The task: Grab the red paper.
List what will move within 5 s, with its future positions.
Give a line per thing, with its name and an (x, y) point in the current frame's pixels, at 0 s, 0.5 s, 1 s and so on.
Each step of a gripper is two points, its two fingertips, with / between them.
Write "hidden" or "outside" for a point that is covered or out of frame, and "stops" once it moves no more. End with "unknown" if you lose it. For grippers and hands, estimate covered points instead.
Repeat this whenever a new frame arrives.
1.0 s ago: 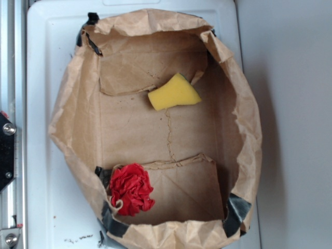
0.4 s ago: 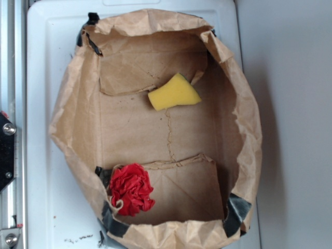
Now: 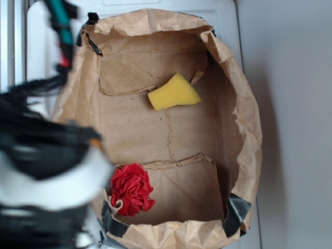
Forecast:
crumpled red paper: (131, 189) hidden (131, 189) (131, 189) (131, 189) (131, 189) (131, 189) (127, 193) (127, 198) (129, 196) (136, 177)
black robot gripper: (44, 205)/(78, 236) (121, 172)/(147, 203) (144, 150)/(167, 179) (121, 161)/(144, 190) (117, 164)/(139, 193) (120, 163)/(143, 192) (117, 159)/(144, 187) (101, 169)/(125, 197) (107, 189)/(127, 217) (114, 185)/(132, 212) (122, 164)/(140, 191)

